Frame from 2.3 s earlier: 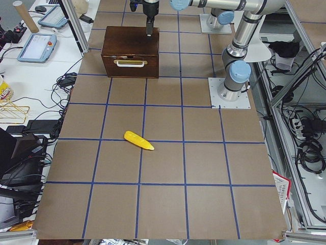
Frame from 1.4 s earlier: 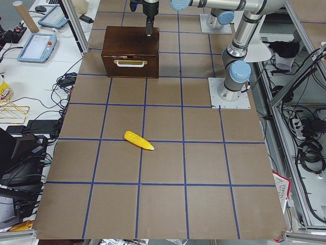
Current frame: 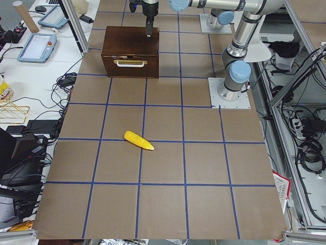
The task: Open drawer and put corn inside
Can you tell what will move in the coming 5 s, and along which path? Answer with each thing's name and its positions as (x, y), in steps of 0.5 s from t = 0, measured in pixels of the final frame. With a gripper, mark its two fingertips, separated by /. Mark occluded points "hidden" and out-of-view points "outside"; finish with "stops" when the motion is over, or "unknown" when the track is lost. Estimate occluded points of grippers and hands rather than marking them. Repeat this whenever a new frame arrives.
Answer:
robot's left gripper: (149, 40)/(151, 30) (149, 41)/(150, 31) (148, 41)/(150, 32) (148, 41)/(150, 32) (148, 42)/(150, 32) (146, 42)/(148, 31) (138, 53)/(140, 42) (132, 69)/(134, 56) (129, 76)/(132, 63) stops

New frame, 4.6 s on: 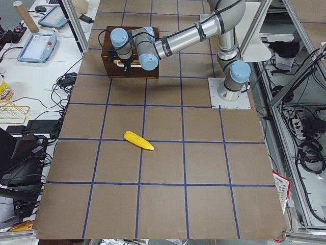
wooden drawer with white handle: (131, 56) (131, 56) (131, 56) (131, 56) (131, 60) (130, 66) (130, 69) (129, 71) stops
robot's left gripper: (130, 76)/(132, 63) (129, 78)/(132, 65) (129, 79)/(132, 66) (129, 80)/(131, 67) (128, 86)/(129, 73) (128, 92)/(129, 79) (128, 97)/(128, 83) (128, 97)/(128, 83) (129, 102)/(130, 88) (131, 125)/(137, 112) (131, 139)/(142, 128)

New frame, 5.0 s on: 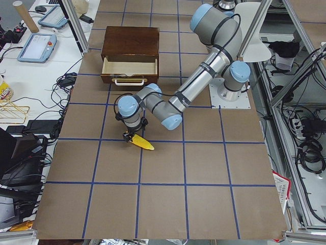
yellow corn cob: (139, 140) (138, 141) (138, 141) (137, 140) (135, 138) (132, 114) (130, 90) (128, 66) (129, 65) (130, 66) (131, 67)
robot's left gripper: (131, 140)/(143, 129) (135, 147)/(146, 136) (136, 147)/(145, 137) (137, 144)/(142, 139) (134, 135)/(137, 132) (131, 108)/(134, 105) (130, 77)/(132, 74) (131, 64)/(132, 62) (131, 63)/(132, 60) (132, 64)/(132, 61) (131, 67)/(133, 60)

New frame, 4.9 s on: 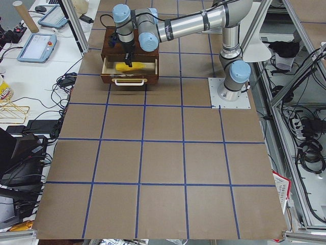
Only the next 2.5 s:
yellow corn cob: (130, 66) (132, 69) (134, 71) stops
robot's left gripper: (131, 66)/(133, 61) (130, 67)/(133, 59) (128, 63)/(132, 53) (133, 46)/(137, 36) (146, 36)/(151, 26) (148, 36)/(152, 26)

